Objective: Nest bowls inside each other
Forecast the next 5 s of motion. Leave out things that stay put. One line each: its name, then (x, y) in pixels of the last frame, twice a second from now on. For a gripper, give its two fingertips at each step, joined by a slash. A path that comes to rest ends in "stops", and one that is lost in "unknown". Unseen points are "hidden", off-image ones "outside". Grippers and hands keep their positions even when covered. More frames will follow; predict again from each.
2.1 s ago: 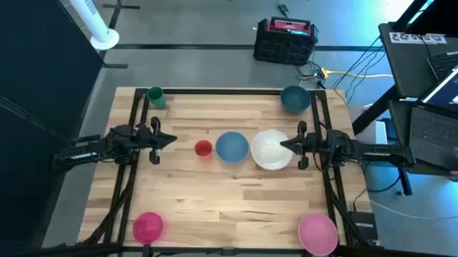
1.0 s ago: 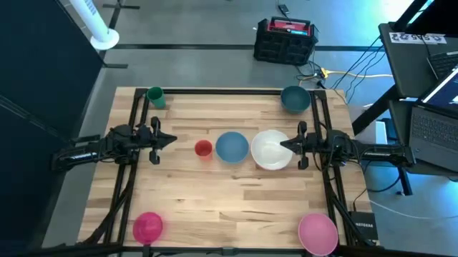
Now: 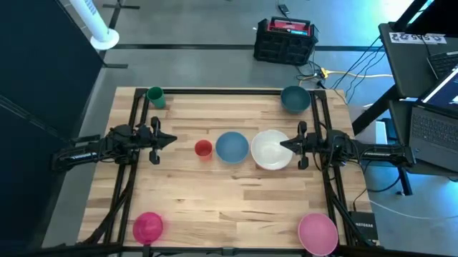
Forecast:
robot's left gripper: (177, 138)/(177, 138) (177, 138)/(177, 138) (177, 138)/(177, 138) (177, 138)/(177, 138) (174, 128)/(174, 128) (174, 123)/(174, 123) (175, 124)/(175, 124) stops
robot's right gripper: (280, 143)/(280, 143) (280, 143)/(280, 143) (280, 143)/(280, 143) (280, 143)/(280, 143) (282, 134)/(282, 134) (292, 115)/(292, 115) (320, 76)/(321, 76) (302, 79)/(308, 74) (287, 95)/(293, 89) (284, 103)/(290, 97) (284, 113)/(290, 108)

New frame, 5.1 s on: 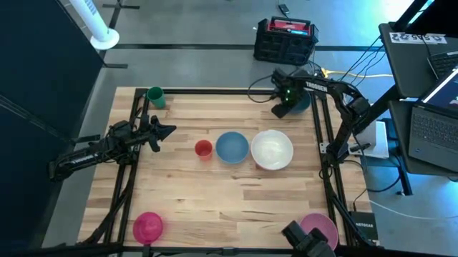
dark teal bowl: (296, 99) (291, 102) (285, 113) (275, 144) (272, 149) (273, 152) stops
blue bowl: (232, 147) (232, 147) (232, 147) (232, 147) (232, 147) (232, 147) (232, 147) (232, 147) (233, 147) (235, 140) (255, 133)
robot's right gripper: (284, 113)/(288, 109) (281, 110)/(281, 110) (272, 128)/(272, 128) (268, 161)/(268, 161) (266, 165)/(266, 164) (265, 166)/(267, 159) (246, 163)/(246, 155) (242, 162)/(241, 155) (241, 162)/(241, 157) (236, 155)/(236, 155) (252, 147)/(252, 147)

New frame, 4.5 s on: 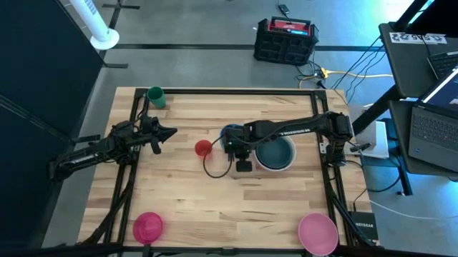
blue bowl: (235, 140) (255, 133) (268, 139) (273, 149) stops
light pink bowl: (318, 234) (318, 234) (318, 234) (318, 234) (318, 234) (318, 234) (318, 234) (318, 234) (318, 234) (305, 227) (281, 200)
robot's right gripper: (236, 155)/(236, 155) (252, 147)/(252, 147) (270, 159)/(270, 159) (270, 168)/(270, 167) (265, 170)/(267, 166) (278, 187)/(279, 180) (319, 216)/(319, 209) (320, 219)/(320, 212) (316, 218)/(316, 211) (306, 214)/(306, 213) (279, 177)/(279, 177)

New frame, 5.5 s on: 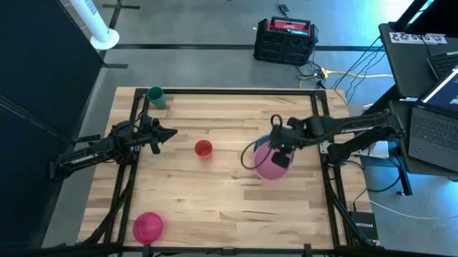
dark teal bowl: (273, 154) (273, 154) (273, 155) (273, 156) (272, 157) (272, 157) (272, 157) (271, 157) (271, 157) (266, 156) (259, 154)
blue bowl: (274, 152) (274, 152) (274, 153) (273, 154) (273, 156) (273, 156) (272, 156) (272, 156) (271, 156) (267, 155) (259, 153)
white bowl: (273, 153) (273, 153) (273, 155) (273, 155) (272, 156) (272, 156) (272, 157) (271, 157) (271, 157) (266, 156) (259, 154)
light pink bowl: (273, 161) (275, 148) (275, 152) (275, 153) (274, 153) (274, 153) (274, 153) (273, 153) (273, 153) (269, 153) (261, 151)
robot's right gripper: (277, 146)/(277, 146) (283, 132)/(283, 132) (281, 141)/(281, 141) (278, 146)/(280, 144) (280, 144)/(283, 137) (302, 138)/(306, 131) (308, 154)/(308, 153) (298, 163)/(298, 163) (292, 163)/(292, 163) (288, 164)/(288, 164) (278, 163)/(278, 163)

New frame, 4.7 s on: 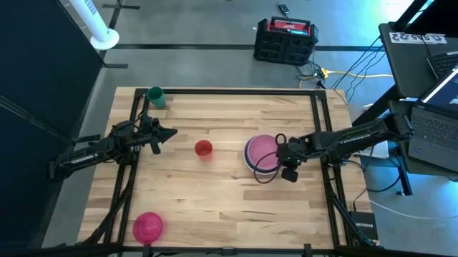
dark teal bowl: (263, 156) (255, 153) (244, 150) stops
blue bowl: (264, 154) (255, 151) (245, 148) stops
white bowl: (263, 156) (255, 153) (244, 150) stops
light pink bowl: (266, 152) (256, 149) (245, 146) stops
robot's left gripper: (177, 131)/(177, 131) (177, 131)/(177, 131) (177, 131)/(177, 131) (177, 131)/(177, 131) (174, 128)/(174, 128) (166, 145)/(166, 145) (158, 180)/(155, 184) (151, 202)/(148, 206) (153, 212)/(151, 216) (156, 211)/(154, 215) (159, 212)/(156, 215)
robot's right gripper: (283, 165)/(283, 165) (273, 160)/(273, 160) (265, 155)/(265, 155) (269, 143)/(269, 143) (251, 127)/(251, 127) (254, 132)/(254, 132) (259, 134)/(259, 134) stops

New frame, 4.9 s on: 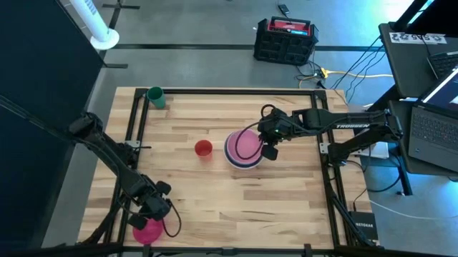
magenta bowl: (147, 228) (147, 228) (146, 224) (182, 185) (228, 153) (235, 150) (243, 148) stops
robot's left gripper: (158, 211)/(155, 214) (159, 213)/(157, 216) (158, 212)/(158, 212) (189, 176)/(189, 176) (228, 139)/(228, 139) (242, 133)/(242, 133) (242, 136)/(242, 137) (244, 132)/(245, 136) (231, 126)/(230, 130) (188, 104)/(189, 108) (157, 84)/(160, 86)
robot's right gripper: (260, 137)/(260, 137) (260, 137)/(260, 137) (264, 131)/(264, 131) (290, 127)/(290, 127) (295, 140)/(295, 140) (291, 148)/(291, 148) (290, 149)/(290, 149) (290, 149)/(290, 149) (289, 149)/(289, 149) (287, 146)/(287, 146) (284, 146)/(284, 146)

